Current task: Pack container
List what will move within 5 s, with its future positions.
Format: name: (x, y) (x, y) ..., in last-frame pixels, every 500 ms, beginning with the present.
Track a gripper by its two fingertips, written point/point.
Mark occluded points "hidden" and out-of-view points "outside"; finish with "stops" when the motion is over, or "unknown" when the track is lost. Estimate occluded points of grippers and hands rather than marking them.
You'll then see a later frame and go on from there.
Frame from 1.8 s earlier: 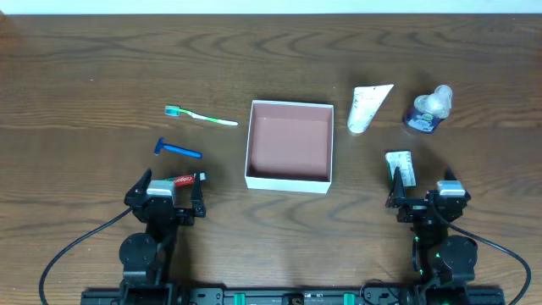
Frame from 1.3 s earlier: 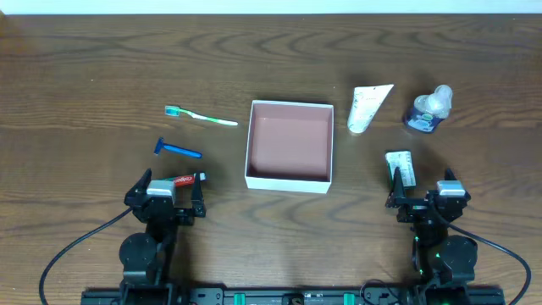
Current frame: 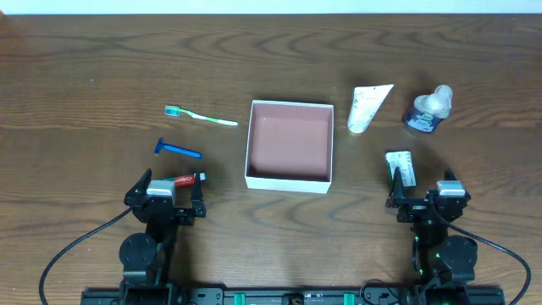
robot's right gripper: (399, 169)/(446, 170) (399, 169)/(446, 170) (399, 169)/(446, 170) (399, 169)/(446, 170) (399, 169)/(446, 170) (399, 169)/(446, 170) (399, 169)/(446, 170) (397, 168)/(444, 167) (381, 175)/(427, 163) (367, 125)/(410, 106) (366, 78)/(408, 64)

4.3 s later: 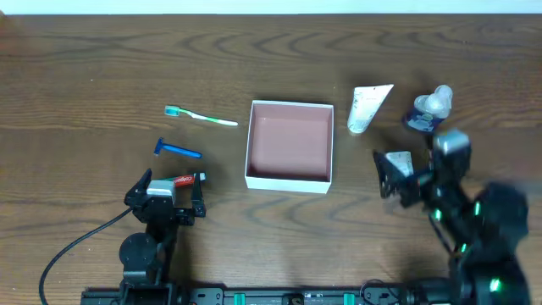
white cosmetic tube: (367, 107) (367, 107) (367, 107) (366, 103) (364, 99) (363, 96) (374, 96) (371, 80) (306, 84) (277, 97) (268, 94)
robot's right gripper: (376, 151)/(423, 133) (362, 85)/(403, 63) (363, 87)/(401, 74) (361, 99)/(391, 85) (363, 98)/(385, 85) (373, 87)/(374, 86) (379, 86)/(379, 86) (383, 68)/(383, 68) (314, 70)/(314, 70) (281, 80)/(281, 80) (269, 80)/(269, 80)

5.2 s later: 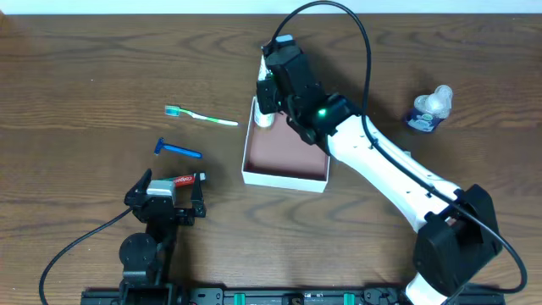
white cosmetic tube: (265, 93) (264, 102) stops
robot's right gripper: (268, 78)/(268, 78) (254, 80)/(269, 77) (262, 80)/(262, 80) (265, 79)/(265, 79) (267, 79)/(268, 79) (254, 85)/(264, 85) (255, 93)/(264, 94) (252, 93)/(269, 95) (286, 79)/(312, 82) (310, 126)/(335, 128) (303, 161)/(325, 161)

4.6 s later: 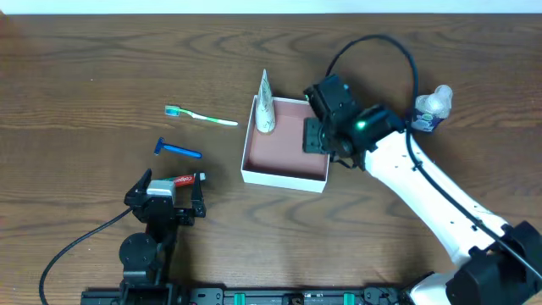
white box with pink interior: (287, 143) (287, 143) (288, 143) (293, 142) (298, 141) stops
robot's right gripper: (308, 135)/(333, 137) (303, 161)/(325, 162) (303, 162)/(325, 163) (311, 165)/(332, 163) (316, 159)/(337, 156) (338, 100)/(368, 99) (440, 83)/(476, 95) (432, 87)/(467, 94) (428, 89)/(450, 92) (427, 92)/(441, 93) (425, 92)/(432, 92)

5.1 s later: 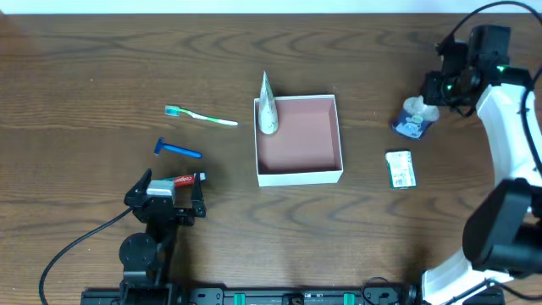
blue pump soap bottle: (418, 114) (357, 79) (322, 93) (302, 100) (296, 102) (295, 105) stops
robot's right gripper: (424, 90)/(431, 90) (366, 55)/(374, 52) (310, 73)/(317, 70) (296, 77)/(302, 75) (291, 80)/(298, 78) (290, 86)/(296, 84) (281, 88)/(301, 80) (280, 81)/(307, 70) (401, 39)/(455, 41) (396, 112)/(441, 119) (381, 151)/(421, 157)

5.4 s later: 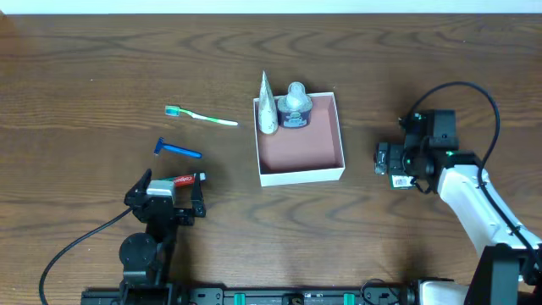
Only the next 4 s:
robot's right gripper: (377, 156)/(415, 159) (380, 167)/(409, 168) (384, 175)/(418, 176) (389, 173)/(423, 173) (393, 162)/(421, 162) (393, 168)/(420, 170) (394, 168)/(415, 170) (389, 129)/(410, 130) (377, 148)/(407, 146)

